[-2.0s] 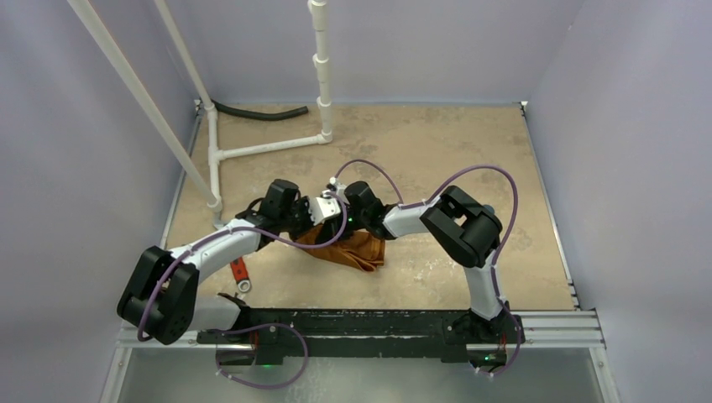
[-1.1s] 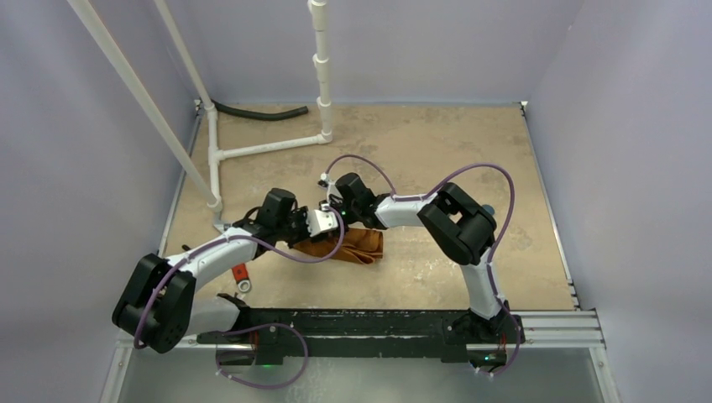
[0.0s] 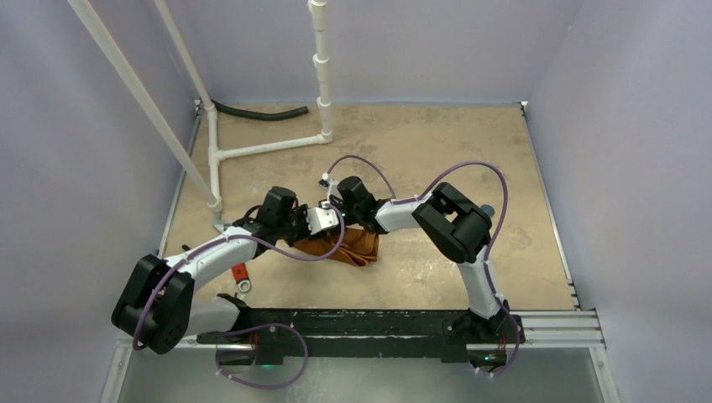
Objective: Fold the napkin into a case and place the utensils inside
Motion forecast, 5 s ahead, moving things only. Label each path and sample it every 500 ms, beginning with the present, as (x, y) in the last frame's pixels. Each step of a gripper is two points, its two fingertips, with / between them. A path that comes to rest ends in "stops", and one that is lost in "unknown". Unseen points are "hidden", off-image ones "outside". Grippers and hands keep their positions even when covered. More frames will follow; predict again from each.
right gripper: (323, 227)/(328, 233) (323, 227)/(328, 233) (320, 226)/(326, 231) (318, 233)/(324, 238) (316, 238)/(321, 242) (313, 239)/(318, 243) (313, 239)/(318, 243) (313, 237)/(318, 240) (311, 227)/(317, 231) stops

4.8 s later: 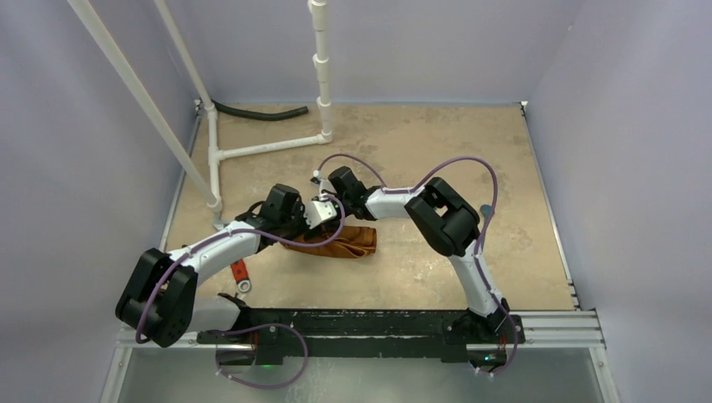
right gripper: (309, 224)/(315, 229) (307, 222)/(312, 227) (305, 220)/(311, 225) (307, 219)/(312, 223) (326, 206)/(330, 210) (341, 236)/(350, 242) (346, 246)/(356, 253) (347, 245)/(357, 253) (349, 244)/(359, 251) (349, 237)/(358, 243) (355, 235)/(362, 240)

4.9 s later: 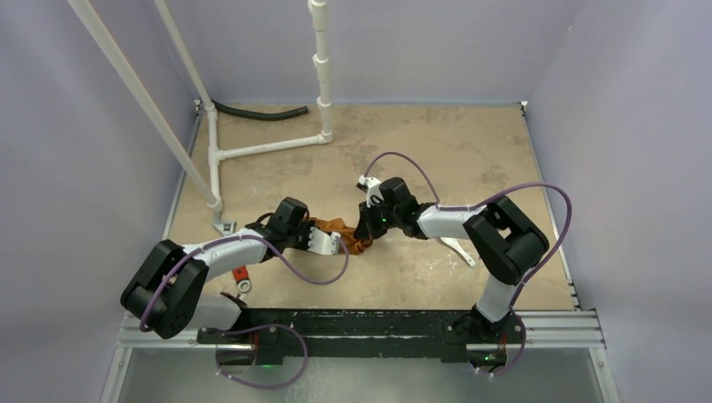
brown cloth napkin: (337, 236) (332, 238) (328, 239) (328, 241) (328, 243) (328, 242) (327, 242) (327, 242) (327, 242) (323, 240) (320, 238)
left gripper: (318, 244)/(323, 237) (315, 242)/(321, 236) (321, 242)/(326, 235) (330, 242)/(335, 235) (332, 241)/(336, 234) (330, 239)/(335, 233) (328, 238)/(333, 232) (327, 238)/(333, 232) (327, 239)/(332, 233) (305, 230)/(319, 218) (282, 223)/(304, 207)
right gripper: (355, 235)/(362, 240) (356, 235)/(362, 240) (356, 235)/(363, 239) (357, 237)/(364, 241) (357, 240)/(363, 245) (353, 242)/(359, 247) (348, 244)/(355, 249) (342, 242)/(349, 246) (333, 240)/(340, 245) (327, 243)/(333, 247) (325, 243)/(331, 246)

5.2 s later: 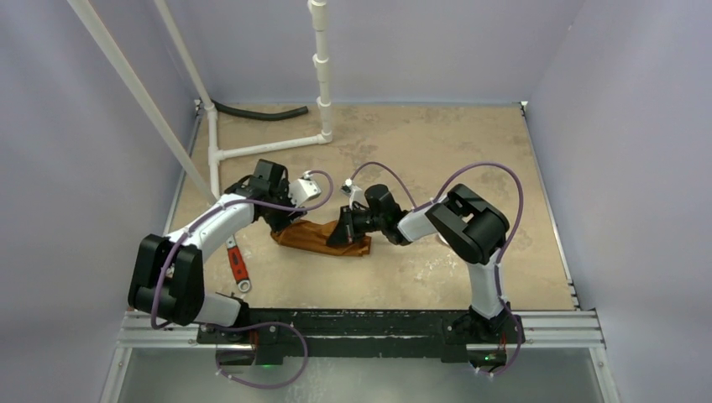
left gripper: (280, 229)/(300, 216) (293, 229)/(309, 220) (301, 230)/(313, 223) (307, 234)/(317, 227) (309, 236)/(318, 230) (309, 235)/(317, 228) (306, 232)/(317, 224) (299, 225)/(316, 212) (292, 219)/(315, 201) (290, 230)/(305, 214) (289, 244)/(294, 230)
right gripper: (326, 243)/(332, 246) (328, 242)/(334, 245) (328, 242)/(334, 245) (329, 242)/(335, 245) (330, 241)/(336, 245) (326, 237)/(333, 242) (323, 235)/(330, 239) (321, 234)/(327, 238) (318, 233)/(324, 236) (308, 233)/(314, 237) (297, 233)/(303, 237)

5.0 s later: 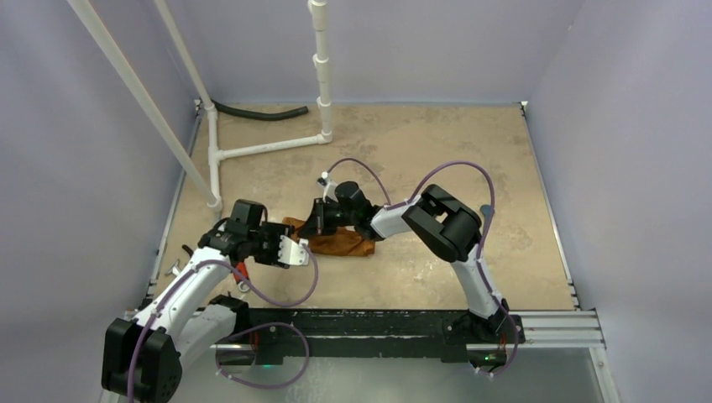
brown cloth napkin: (329, 239) (328, 238) (332, 239) (333, 239) (335, 235) (337, 230) (339, 226) (332, 228) (328, 225) (327, 223) (323, 219)
left gripper: (289, 244)/(294, 230) (285, 246)/(293, 234) (288, 248)/(296, 237) (290, 247)/(298, 238) (292, 245)/(299, 238) (294, 243)/(300, 237) (296, 242)/(300, 237) (287, 244)/(291, 240) (283, 240)/(287, 236) (283, 237)/(289, 233) (277, 222)/(284, 216)
right gripper: (297, 233)/(303, 237) (286, 224)/(292, 228) (291, 230)/(297, 235) (292, 230)/(298, 235) (313, 229)/(324, 233) (333, 228)/(350, 230) (352, 227)/(374, 228) (335, 220)/(356, 217) (322, 208)/(344, 208) (311, 223)/(324, 225) (307, 226)/(314, 229)

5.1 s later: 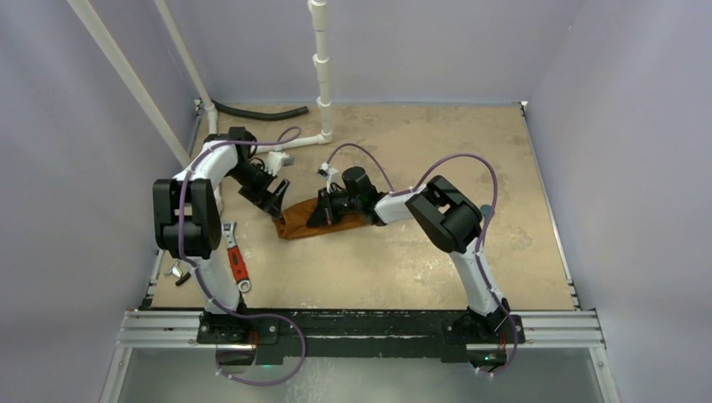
white spoon: hidden hidden (455, 244) (455, 244) (455, 244) (455, 244) (452, 246) (441, 252) stops
left gripper: (275, 217)/(283, 210) (282, 214)/(300, 188) (292, 223)/(308, 198) (298, 220)/(312, 191) (289, 205)/(304, 172) (277, 196)/(291, 161) (272, 193)/(285, 157) (270, 194)/(283, 157) (269, 195)/(282, 157) stops
right gripper: (306, 224)/(313, 227) (309, 224)/(316, 227) (353, 199)/(364, 205) (416, 175)/(429, 184) (433, 185)/(444, 192) (431, 197)/(447, 203) (428, 220)/(446, 227) (419, 226)/(438, 234) (417, 229)/(437, 236) (410, 240)/(430, 246) (413, 246)/(424, 249)

